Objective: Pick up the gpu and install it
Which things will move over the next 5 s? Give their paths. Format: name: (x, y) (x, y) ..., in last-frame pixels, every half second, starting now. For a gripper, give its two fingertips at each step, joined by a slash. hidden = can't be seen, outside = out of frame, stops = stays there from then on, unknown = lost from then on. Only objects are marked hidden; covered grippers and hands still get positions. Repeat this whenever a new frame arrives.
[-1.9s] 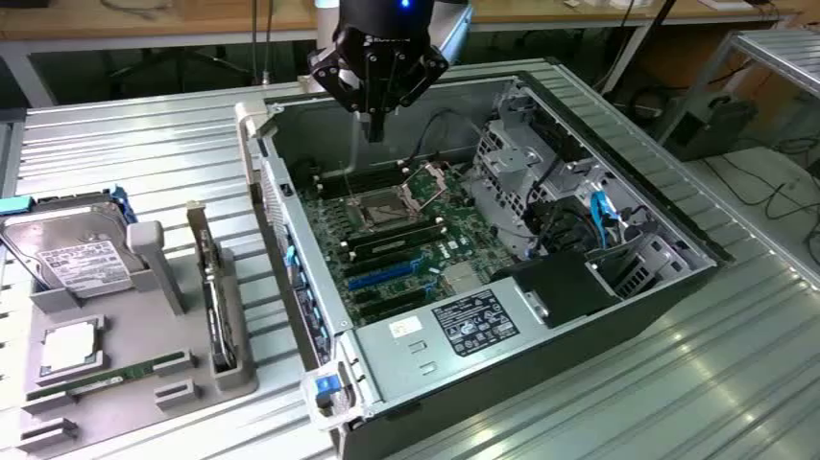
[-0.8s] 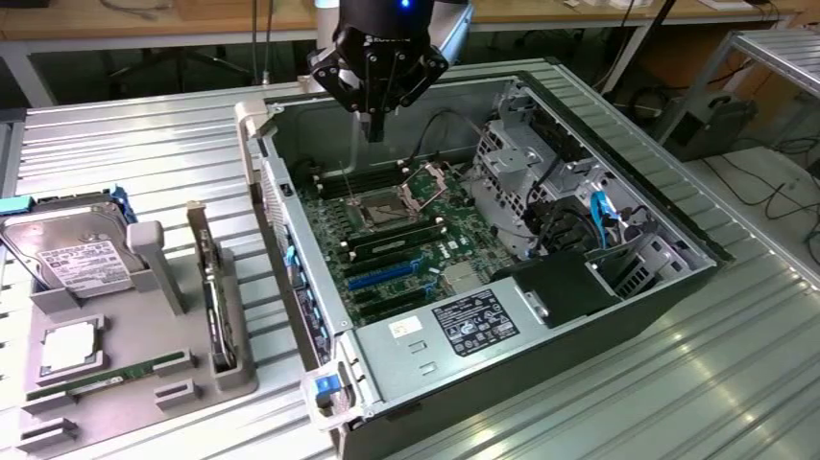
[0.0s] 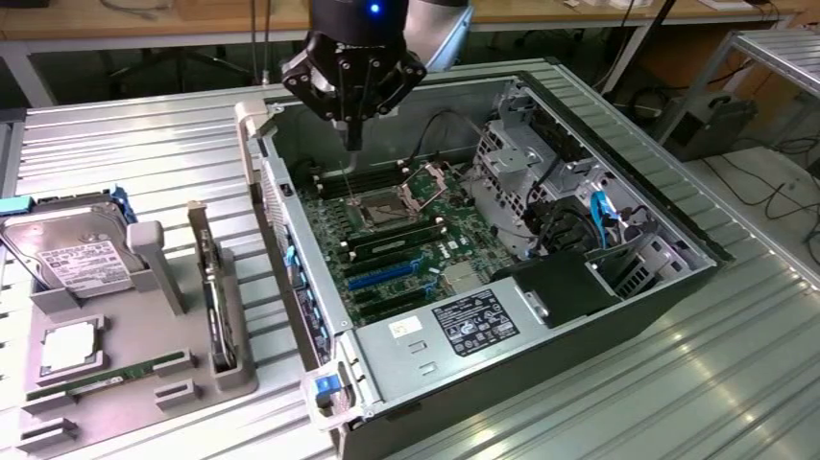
gripper: (352, 145)/(352, 145) (333, 153)/(333, 153) (309, 163)/(308, 163) (279, 177)/(279, 177) (250, 190)/(250, 190) (220, 203)/(220, 203) (203, 210)/(202, 211) (203, 211)/(202, 211) (203, 211)/(202, 211) (203, 211)/(202, 211) (211, 210)/(194, 212)

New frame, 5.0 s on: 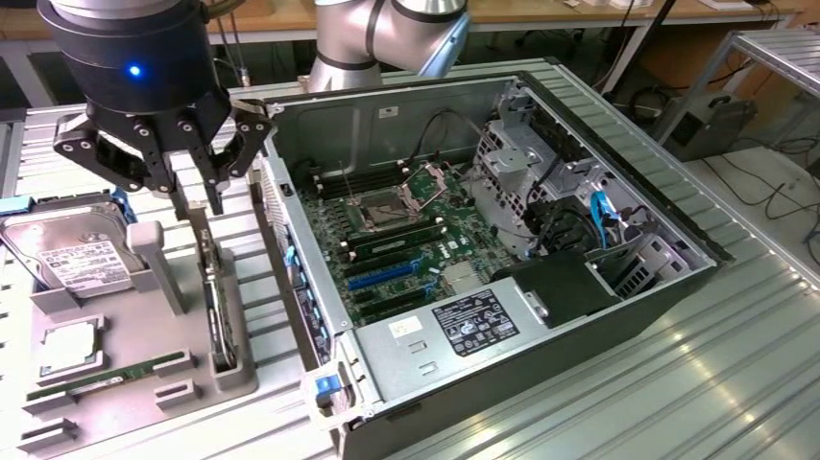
gripper: (211, 210)/(194, 212) (218, 210)/(185, 216) (209, 221)/(176, 227) (206, 230)/(173, 236) (210, 243)/(178, 249) (212, 249)/(181, 255) (214, 256)/(184, 262) (216, 263)/(187, 269) (219, 272)/(190, 278) (222, 282)/(193, 288) (224, 289)/(196, 295)

